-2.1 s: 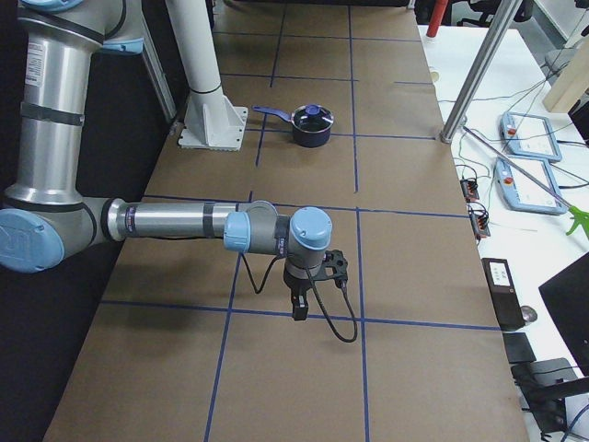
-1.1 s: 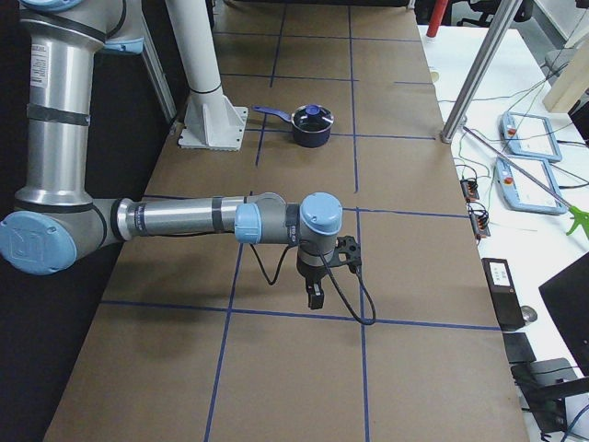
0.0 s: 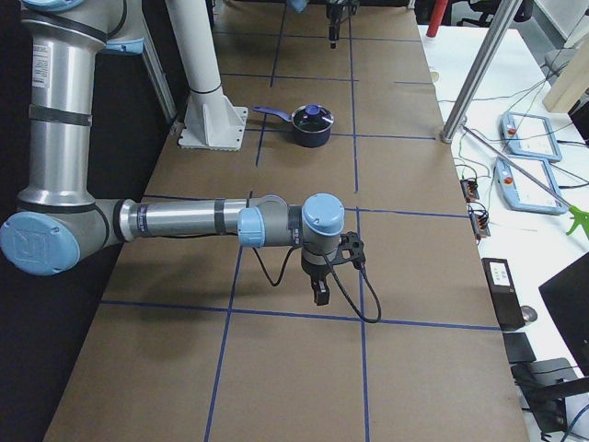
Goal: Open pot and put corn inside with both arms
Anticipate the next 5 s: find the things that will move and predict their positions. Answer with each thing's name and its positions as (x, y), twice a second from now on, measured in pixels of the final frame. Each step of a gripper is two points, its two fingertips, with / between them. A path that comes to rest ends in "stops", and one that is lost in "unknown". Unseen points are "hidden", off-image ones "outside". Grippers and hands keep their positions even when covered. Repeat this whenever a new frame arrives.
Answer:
glass lid with blue knob: (312, 117) (312, 117) (312, 117) (312, 117) (312, 117) (315, 112) (318, 96) (318, 74) (316, 76) (314, 78) (312, 80)
robot's left gripper: (337, 42)/(333, 50) (316, 75)/(315, 86) (310, 96)/(310, 108) (311, 101)/(311, 115) (312, 107)/(312, 119) (314, 108)/(314, 117) (321, 82)/(319, 90) (321, 67)/(317, 75) (319, 67)/(316, 75) (318, 69)/(315, 77) (314, 72)/(311, 80)
robot's right gripper: (311, 270)/(318, 300) (311, 270)/(318, 300) (310, 270)/(318, 300) (310, 270)/(318, 301) (310, 271)/(317, 302) (310, 271)/(317, 302) (310, 272)/(317, 302) (310, 270)/(318, 300) (313, 260)/(322, 290) stops

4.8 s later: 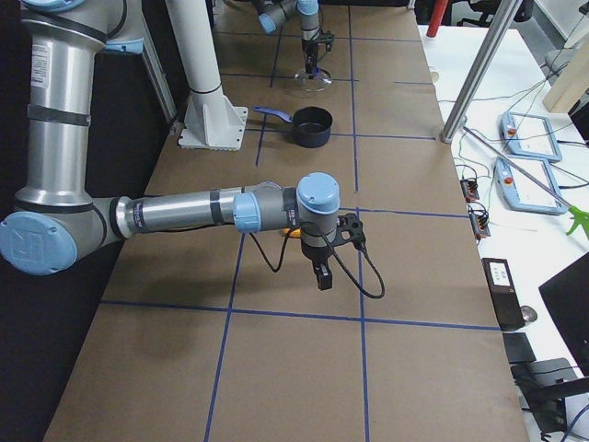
yellow corn cob: (304, 231) hidden hidden hidden hidden (304, 231) (304, 231) (304, 231) (306, 218) (311, 194) (314, 152)
robot's left gripper: (315, 72)/(312, 79) (314, 76)/(312, 84) (310, 81)/(308, 89) (318, 65)/(314, 75) (345, 7)/(339, 17) outside outside outside outside stops
robot's right gripper: (313, 257)/(322, 286) (310, 268)/(318, 298) (310, 270)/(317, 300) (315, 264)/(323, 294) (319, 255)/(327, 283) (315, 231)/(317, 258) (305, 221)/(304, 246) (314, 221)/(315, 242) (312, 226)/(312, 240) (313, 207)/(314, 216) (327, 144)/(327, 152)

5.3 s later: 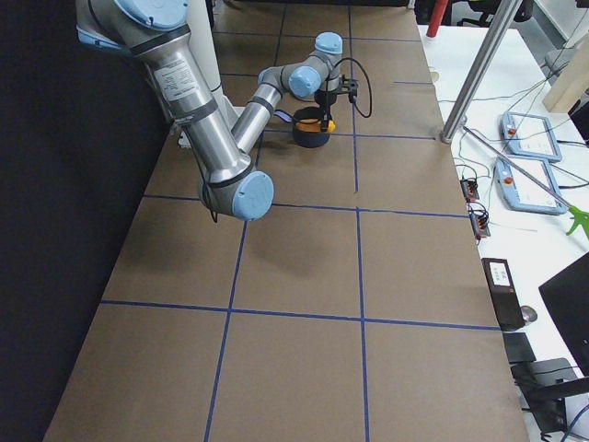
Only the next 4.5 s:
robot's right gripper: (323, 124)/(323, 131) (315, 109)/(314, 116) (316, 106)/(315, 115) (333, 105)/(333, 120) (369, 149)/(375, 169) (358, 231)/(371, 257) (319, 282)/(325, 316) (313, 287)/(317, 322) (313, 287)/(317, 322) (312, 283)/(317, 316)

